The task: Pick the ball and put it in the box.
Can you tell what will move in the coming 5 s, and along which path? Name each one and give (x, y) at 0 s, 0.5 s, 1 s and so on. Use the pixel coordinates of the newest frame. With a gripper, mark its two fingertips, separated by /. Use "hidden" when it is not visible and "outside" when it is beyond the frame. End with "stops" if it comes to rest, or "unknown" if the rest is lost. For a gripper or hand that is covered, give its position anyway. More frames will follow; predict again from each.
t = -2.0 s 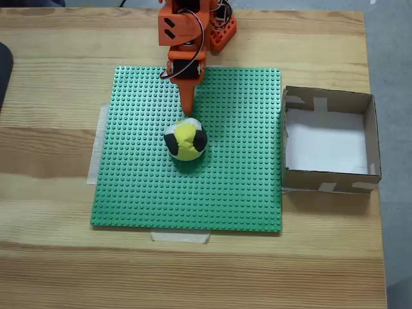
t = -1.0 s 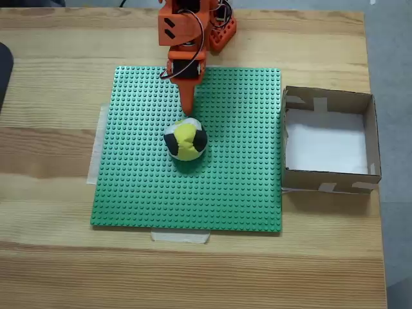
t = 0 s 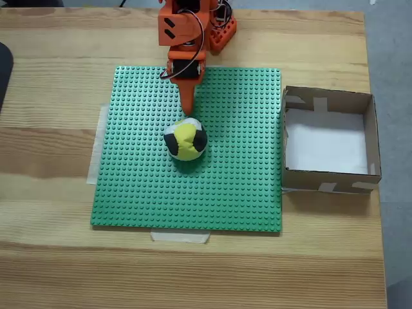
orange gripper: (187, 114)/(187, 112) (187, 114)/(187, 112) (187, 114)/(187, 112) (187, 114)/(187, 112) (185, 109)/(185, 107) (183, 102)/(183, 99) (179, 106)/(180, 102) (176, 125)/(177, 111) (176, 146)/(179, 119) (182, 157)/(184, 124) (184, 154)/(186, 124)

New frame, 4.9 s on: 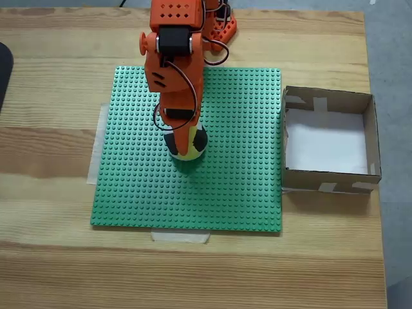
yellow, black and white ball: (185, 139) (185, 139) (185, 138) (184, 136) (184, 134) (206, 127) (272, 103) (322, 78) (337, 82) (340, 103) (343, 123)
orange gripper: (183, 154)/(185, 124) (185, 153)/(186, 124) (182, 147)/(184, 122) (181, 139)/(183, 122) (181, 132)/(183, 120) (203, 124)/(203, 114) (269, 98)/(265, 91) (319, 72)/(312, 69) (335, 76)/(327, 74) (339, 97)/(331, 94) (344, 118)/(335, 114)

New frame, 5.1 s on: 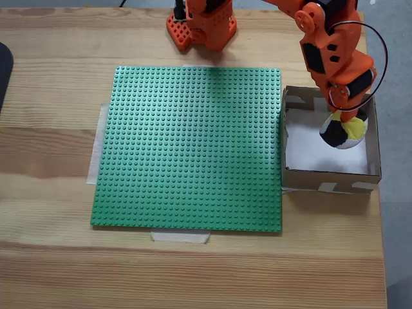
yellow, black and white ball: (344, 127) (336, 131) (337, 133) (338, 132) (332, 138) (328, 138) stops
orange gripper: (344, 122)/(335, 118) (338, 125)/(330, 120) (338, 127)/(330, 121) (339, 126)/(331, 121) (343, 130)/(333, 122) (341, 131)/(328, 121) (310, 125)/(301, 118) (269, 119)/(264, 115) (221, 118)/(220, 114) (203, 117)/(203, 113) (192, 120)/(192, 115)

